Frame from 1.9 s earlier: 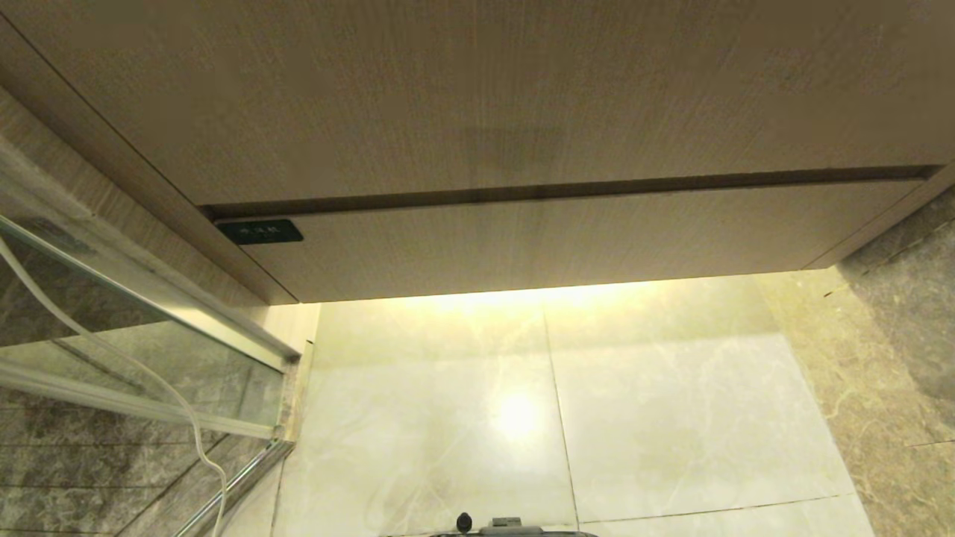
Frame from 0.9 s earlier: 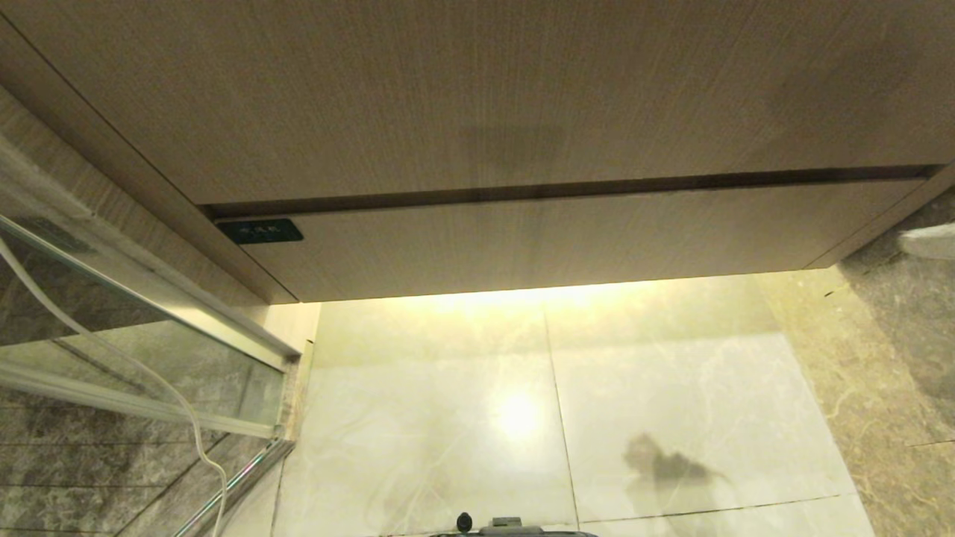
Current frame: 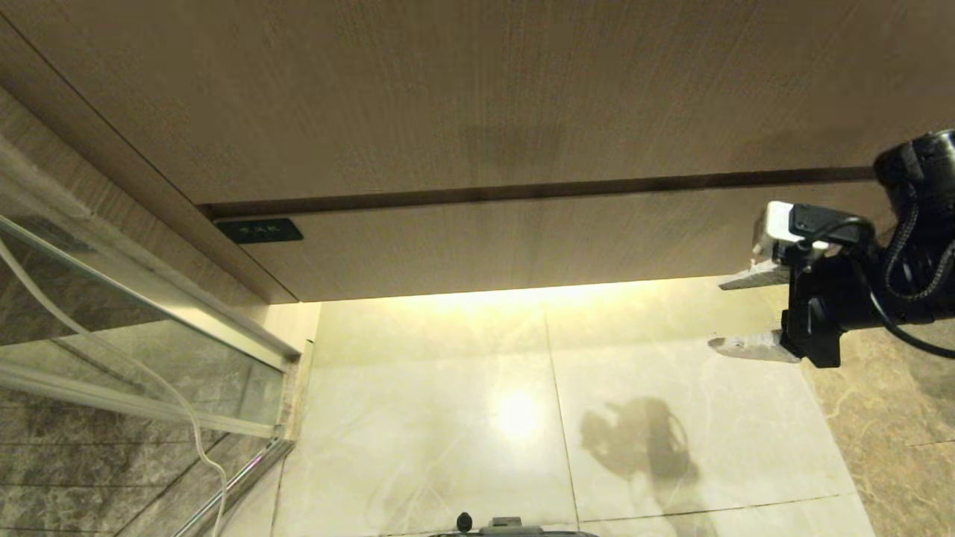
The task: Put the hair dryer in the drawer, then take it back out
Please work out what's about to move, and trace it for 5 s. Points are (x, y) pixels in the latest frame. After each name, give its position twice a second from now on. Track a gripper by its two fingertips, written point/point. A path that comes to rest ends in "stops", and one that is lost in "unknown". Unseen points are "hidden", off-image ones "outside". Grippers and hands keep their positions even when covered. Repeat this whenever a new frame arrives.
robot's right gripper: (709, 349)/(719, 286) (666, 267)/(690, 190) (659, 266)/(682, 190) (653, 261)/(676, 188) (654, 256)/(677, 184) (655, 263)/(677, 193) (659, 262)/(682, 190) (661, 262)/(684, 189) (655, 254)/(679, 183) (650, 253)/(674, 183) (645, 264)/(665, 197)

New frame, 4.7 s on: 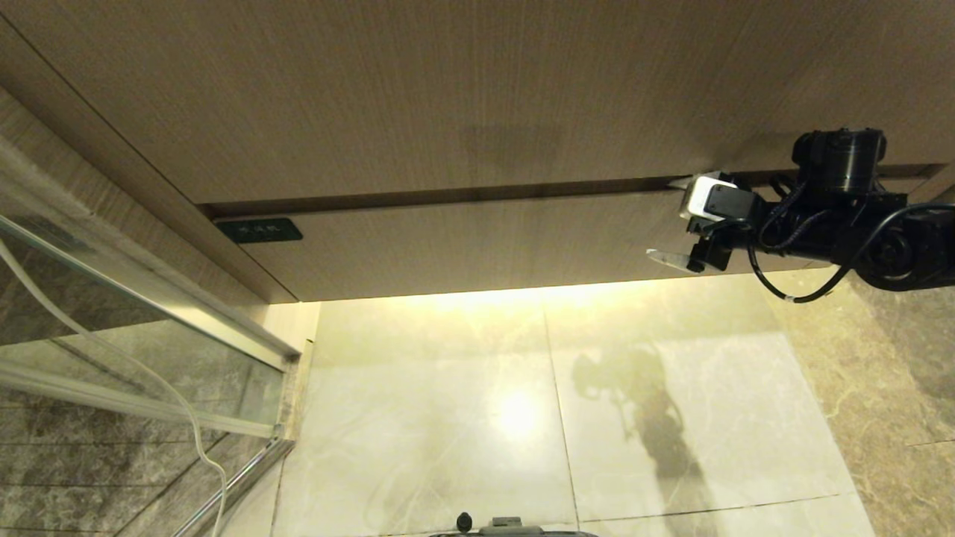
wooden drawer: (560, 239) (560, 243) (560, 258) (560, 270) (561, 278) (562, 290) (564, 309) (567, 333) (570, 359) (571, 370) (571, 370)
robot's right gripper: (646, 253)/(670, 185) (652, 283)/(667, 217) (661, 299)/(674, 232) (665, 309)/(677, 240) (689, 342)/(700, 266) (726, 372)/(740, 285) (802, 388)/(821, 329) (855, 393)/(856, 391) (898, 386)/(900, 384) (919, 425)/(921, 423) outside

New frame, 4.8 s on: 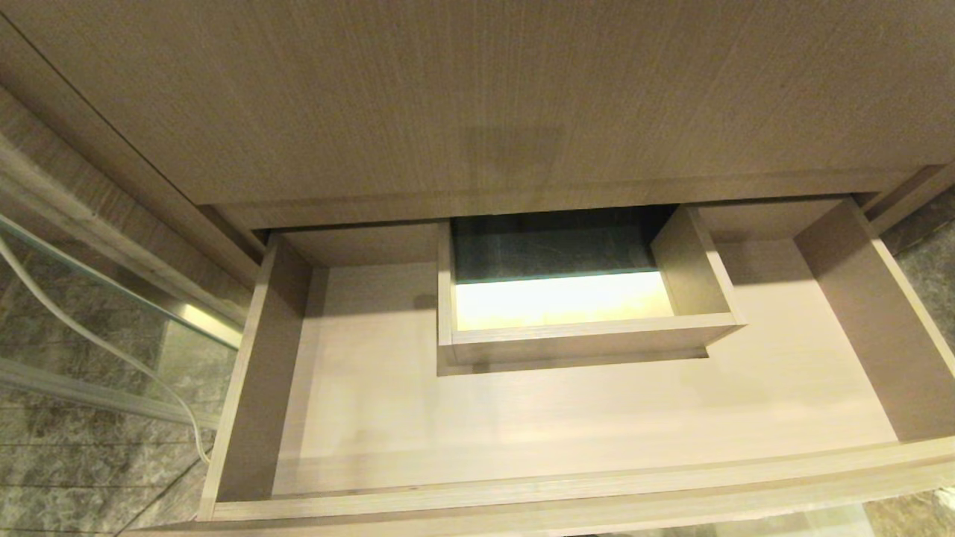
wooden drawer: (571, 370) (571, 370) (571, 370) (571, 370) (571, 370) (571, 370) (573, 378) (573, 387) (568, 394) (562, 401) (556, 406)
white hair dryer: hidden hidden hidden hidden hidden hidden hidden hidden hidden (884, 30) (849, 84)
robot's right gripper: (944, 507)/(946, 505) outside outside stops

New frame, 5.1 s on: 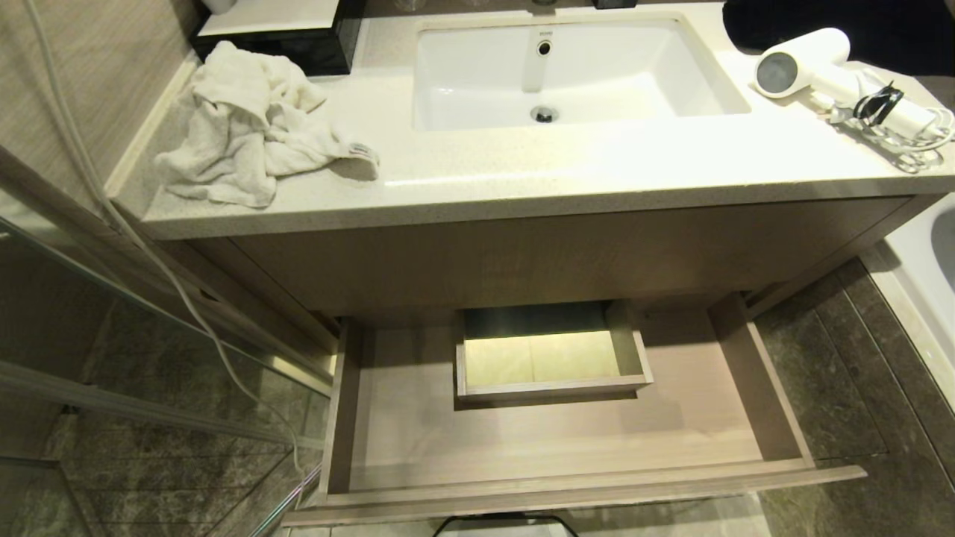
wooden drawer: (555, 407) (552, 410) (552, 413) (555, 447) (560, 483) (560, 493) (561, 504) (552, 510) (507, 500) (461, 490) (458, 489)
white hair dryer: (843, 91) (827, 114) (828, 118) (857, 149) (883, 185) (890, 196) (897, 207) (874, 211) (731, 186) (588, 161) (579, 160)

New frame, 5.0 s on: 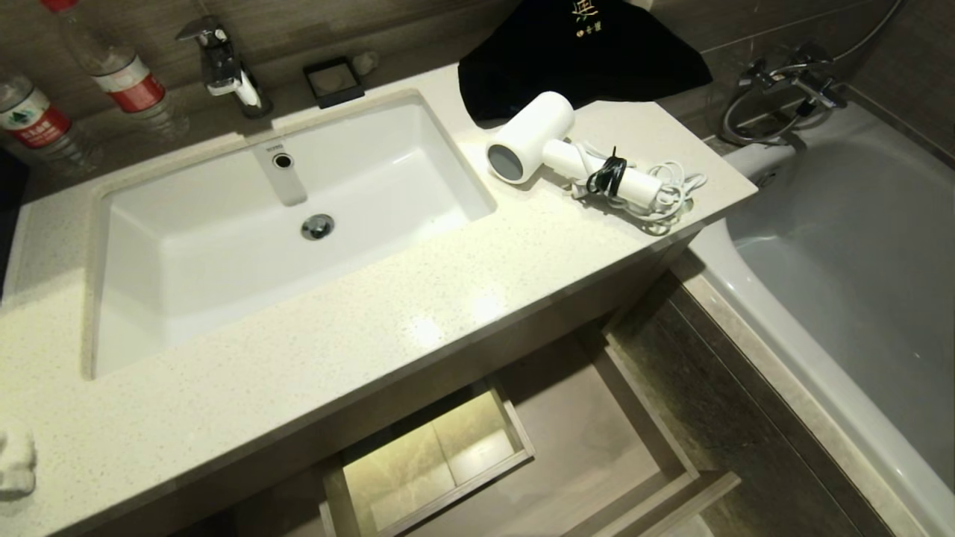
robot's right gripper: outside outside outside (833, 151)/(835, 150) (773, 174)/(774, 173) (687, 178)/(702, 163) (642, 192)/(674, 160) (624, 215)/(655, 165) (618, 229)/(647, 172) stops

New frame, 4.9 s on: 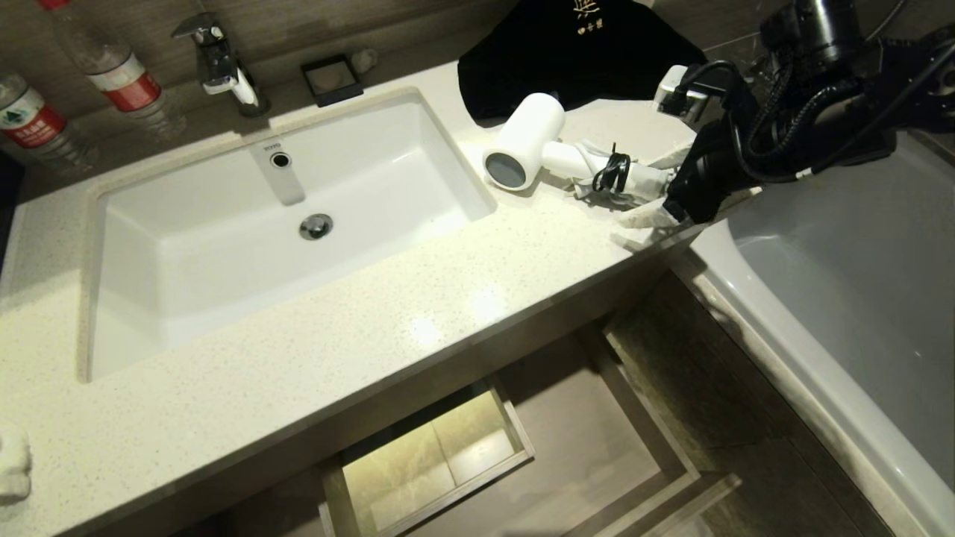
white hair dryer: (577, 161) (577, 161) (577, 161) (577, 161) (577, 161) (577, 161) (577, 161) (583, 157) (597, 145) (629, 127) (679, 124)
robot's right gripper: (617, 222)/(649, 167) (636, 232)/(668, 175) (645, 223)/(678, 164) (639, 201)/(677, 141) (620, 202)/(657, 143) (606, 209)/(643, 153) (598, 210)/(634, 156) (606, 202)/(625, 174) (618, 185)/(636, 161) (650, 168)/(671, 141) (717, 170)/(740, 137)

